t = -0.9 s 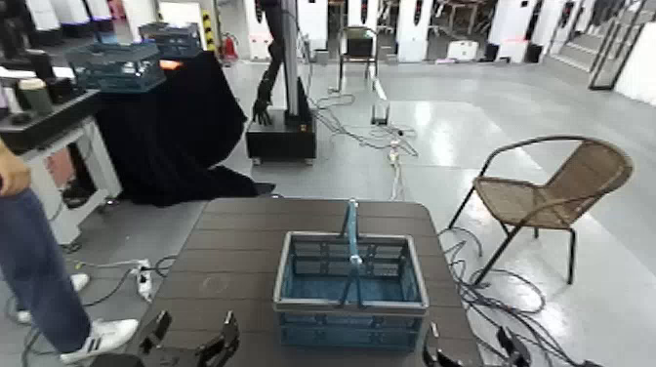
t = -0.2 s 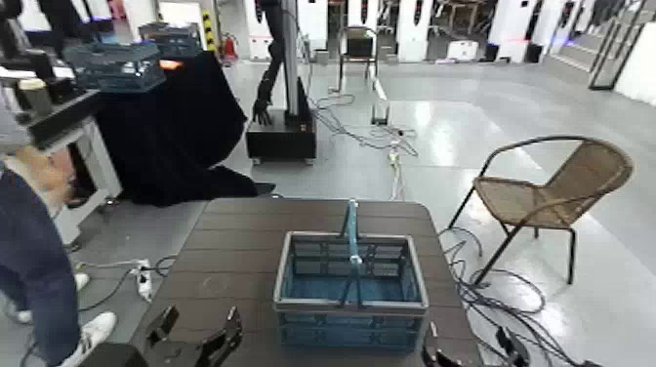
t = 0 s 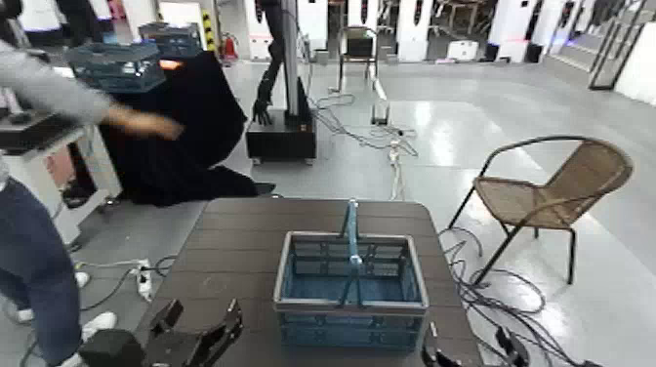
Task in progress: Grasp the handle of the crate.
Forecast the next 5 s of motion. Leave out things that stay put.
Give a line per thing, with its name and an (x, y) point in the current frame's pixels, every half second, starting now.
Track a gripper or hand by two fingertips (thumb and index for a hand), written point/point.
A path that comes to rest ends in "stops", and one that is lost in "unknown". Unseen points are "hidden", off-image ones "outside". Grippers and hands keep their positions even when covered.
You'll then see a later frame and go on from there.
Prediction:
human hand with checked sleeve: (164, 137)/(182, 129) (166, 157)/(198, 150) (162, 112)/(191, 99) (121, 154)/(144, 145) (80, 196)/(97, 191) (58, 202)/(71, 201) (41, 199)/(50, 202) (50, 185)/(43, 198) (58, 184)/(62, 193) (87, 177)/(99, 186) (148, 161)/(161, 173)
robot's left gripper: (180, 308)/(236, 308) (206, 288)/(251, 285) (237, 270)/(272, 262) (267, 253)/(296, 243) (287, 245)/(312, 230) (307, 255)/(328, 234) (325, 256)/(345, 232) (339, 249)/(357, 224) (350, 247)/(367, 221) (363, 241)/(371, 229) (370, 239)/(370, 238)
robot's right gripper: (433, 337)/(502, 337) (431, 337)/(500, 337) (428, 337)/(497, 337) (426, 337)/(494, 336) (423, 335)/(491, 334) (420, 334)/(488, 333) (414, 331)/(481, 329) (409, 329)/(475, 326) stops

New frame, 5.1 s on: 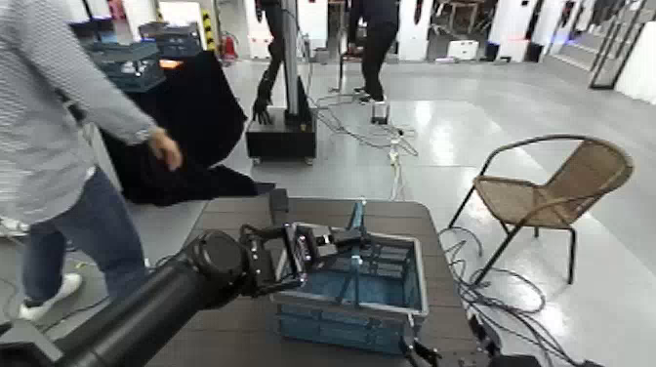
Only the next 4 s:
blue plastic crate with handle: (351, 286) (352, 289) (351, 290) (347, 295) (341, 317) (343, 335) (337, 337) stops
human hand with checked sleeve: (160, 158)/(173, 170) (245, 119)/(258, 128) (244, 85)/(261, 88) (219, 55)/(238, 50) (188, 36)/(198, 31) outside (44, 106)/(38, 120) (36, 104)/(33, 118) (29, 103)/(28, 118)
robot's left gripper: (370, 239)/(371, 238) (372, 242)/(372, 241) (371, 239)/(372, 239) (367, 247)/(368, 246) (361, 270)/(362, 269) (367, 289)/(367, 288) stops
robot's right gripper: (410, 327)/(475, 324) (413, 328)/(479, 326) (416, 330)/(483, 328) stops

